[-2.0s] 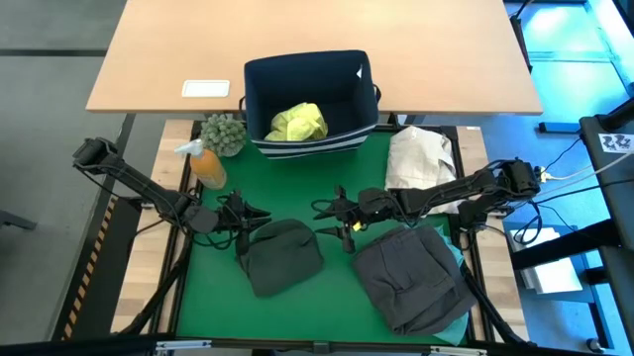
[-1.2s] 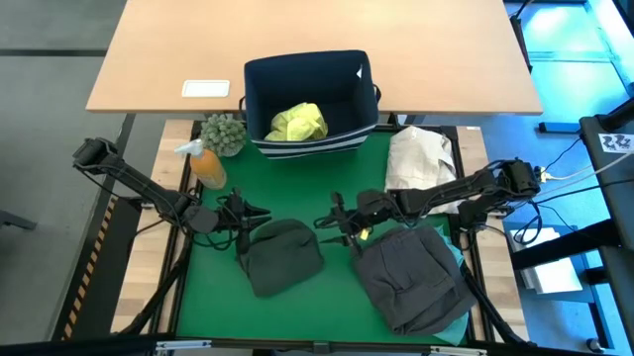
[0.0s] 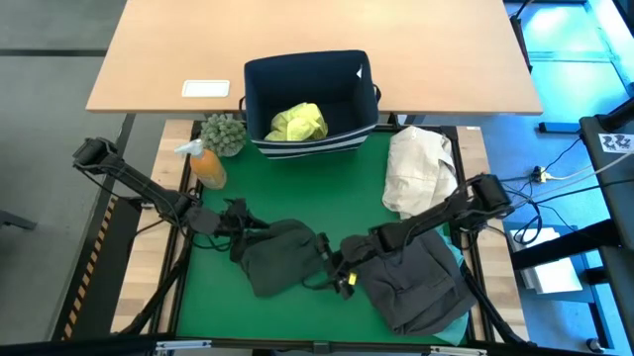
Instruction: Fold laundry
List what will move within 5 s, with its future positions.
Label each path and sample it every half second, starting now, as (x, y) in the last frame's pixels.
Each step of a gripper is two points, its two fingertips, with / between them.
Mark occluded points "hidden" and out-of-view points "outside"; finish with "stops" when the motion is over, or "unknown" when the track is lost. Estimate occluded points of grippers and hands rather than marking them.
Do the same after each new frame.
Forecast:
robot's left gripper: (270, 229)/(270, 238) (259, 231)/(261, 240) (249, 242)/(251, 249) (252, 233)/(253, 242) (261, 256)/(262, 267) (263, 254)/(264, 264) (271, 242)/(272, 253) (256, 237)/(258, 249) (249, 242)/(252, 253) (252, 236)/(255, 246) (249, 227)/(252, 237)
robot's right gripper: (312, 289)/(302, 266) (309, 279)/(302, 256) (308, 258)/(306, 235) (308, 253)/(307, 231) (307, 253)/(306, 231) (307, 252)/(306, 230) (308, 253)/(306, 229) (308, 271)/(304, 248) (311, 262)/(309, 240) (312, 256)/(311, 234) (310, 255)/(309, 232)

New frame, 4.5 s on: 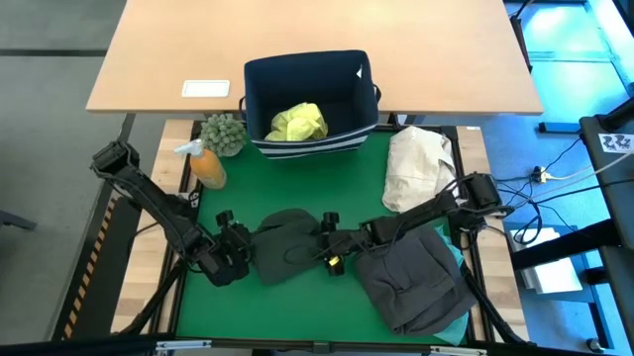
robot's left gripper: (252, 236)/(255, 246) (249, 227)/(252, 237) (245, 223)/(248, 232) (246, 225)/(250, 233) (252, 239)/(255, 247) (248, 240)/(250, 249) (247, 220)/(250, 229) (247, 215)/(252, 224) (250, 212)/(253, 221) (253, 215)/(257, 223) (253, 216)/(257, 223)
robot's right gripper: (312, 256)/(311, 234) (310, 255)/(309, 232) (313, 264)/(310, 241) (314, 258)/(312, 237) (319, 239)/(321, 218) (320, 234)/(322, 213) (316, 258)/(314, 235) (315, 261)/(311, 239) (316, 260)/(309, 240) (319, 263)/(310, 244) (321, 270)/(311, 249)

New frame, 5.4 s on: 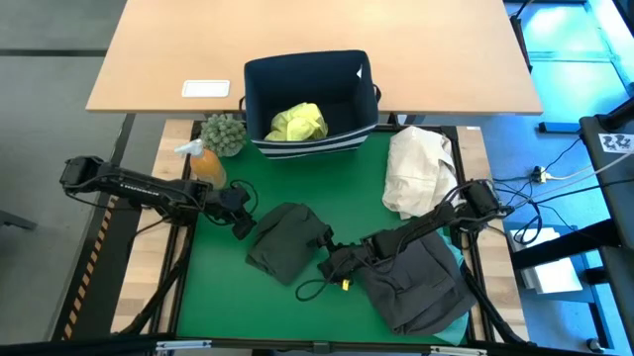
dark green garment: (286, 242) (286, 242) (285, 241) (283, 242) (284, 243) (284, 242) (285, 240) (304, 245) (323, 250) (350, 259) (390, 275)
robot's left gripper: (252, 219)/(257, 225) (257, 227)/(261, 232) (260, 236)/(264, 242) (261, 237)/(264, 243) (261, 237)/(265, 243) (261, 236)/(264, 242) (261, 229)/(264, 236) (264, 219)/(266, 226) stops
robot's right gripper: (316, 266)/(307, 244) (308, 253)/(301, 233) (306, 247)/(299, 226) (301, 246)/(296, 230) (299, 242)/(297, 236) (301, 237)/(301, 235) (304, 241)/(304, 240) (306, 244)/(305, 242) (322, 243)/(321, 242) (367, 250)/(366, 248) (412, 274)/(411, 272)

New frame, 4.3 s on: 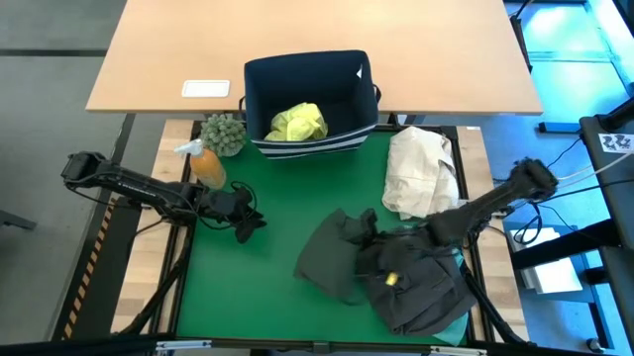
dark green garment: (334, 253) (374, 269) (394, 278) (400, 284) (406, 290) stops
robot's left gripper: (264, 218)/(266, 225) (264, 217)/(267, 224) (264, 217)/(267, 224) (264, 217)/(267, 223) (263, 218)/(267, 224) (263, 222)/(267, 228) (266, 219)/(269, 225) (276, 215)/(276, 224) (276, 215)/(276, 223) (278, 200)/(278, 209) (279, 157)/(283, 168)
robot's right gripper: (346, 246)/(345, 244) (394, 263)/(393, 261) (426, 289)/(423, 283) (451, 325)/(440, 306) (425, 298)/(417, 277) (419, 285)/(413, 264) (399, 292)/(395, 279) (389, 275)/(389, 275) (386, 268)/(386, 268) (383, 233)/(383, 232) (361, 201)/(361, 199)

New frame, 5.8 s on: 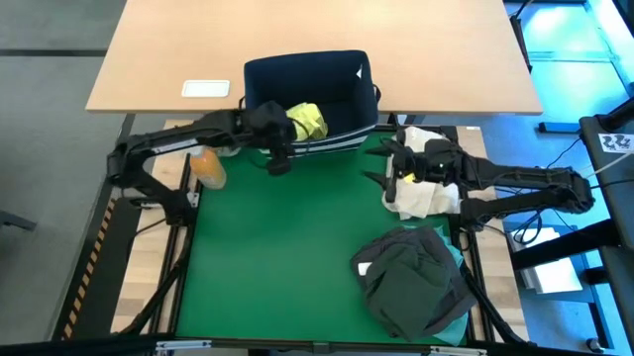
yellow garment: (297, 126) (298, 134) (299, 142) (298, 147) (298, 147) (305, 138) (332, 125) (352, 141) (362, 151) (360, 155) (351, 162)
navy striped fabric basket: (310, 104) (311, 114) (312, 124) (313, 134) (314, 133) (314, 130) (313, 118) (312, 103) (313, 92) stops
robot's left gripper: (291, 137)/(293, 148) (288, 143)/(289, 150) (288, 173)/(288, 173) (290, 180)/(290, 181) (291, 181)/(291, 181) (291, 179)/(291, 179) (288, 164)/(288, 164) (286, 145)/(286, 145) (291, 130)/(291, 133) (287, 118)/(287, 131) (277, 109)/(280, 126)
robot's right gripper: (359, 171)/(363, 152) (354, 155)/(359, 137) (339, 149)/(345, 132) (317, 156)/(324, 135) (312, 150)/(319, 134) (318, 126)/(318, 125) (351, 97)/(352, 96) (389, 122)/(389, 121) (390, 126)/(390, 125) (387, 130)/(388, 129) (372, 139)/(373, 138)

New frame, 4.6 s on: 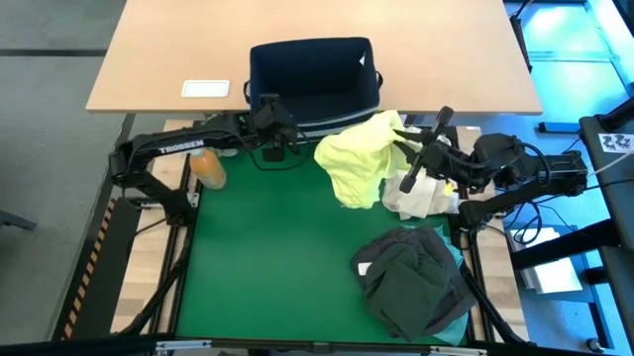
yellow garment: (360, 156) (348, 170) (332, 211) (331, 215) stops
robot's left gripper: (285, 115)/(286, 129) (279, 117)/(283, 134) (295, 181)/(294, 198) (294, 217)/(294, 234) (295, 223)/(296, 239) (293, 227)/(294, 243) (293, 225)/(295, 240) (296, 231)/(296, 246) (298, 224)/(300, 238) (297, 229)/(297, 237) (309, 235)/(309, 236)
robot's right gripper: (385, 132)/(386, 131) (368, 143)/(369, 142) (349, 181)/(349, 179) (343, 190)/(343, 188) (337, 200)/(339, 192) (331, 202)/(338, 184) (327, 205)/(332, 186) stops

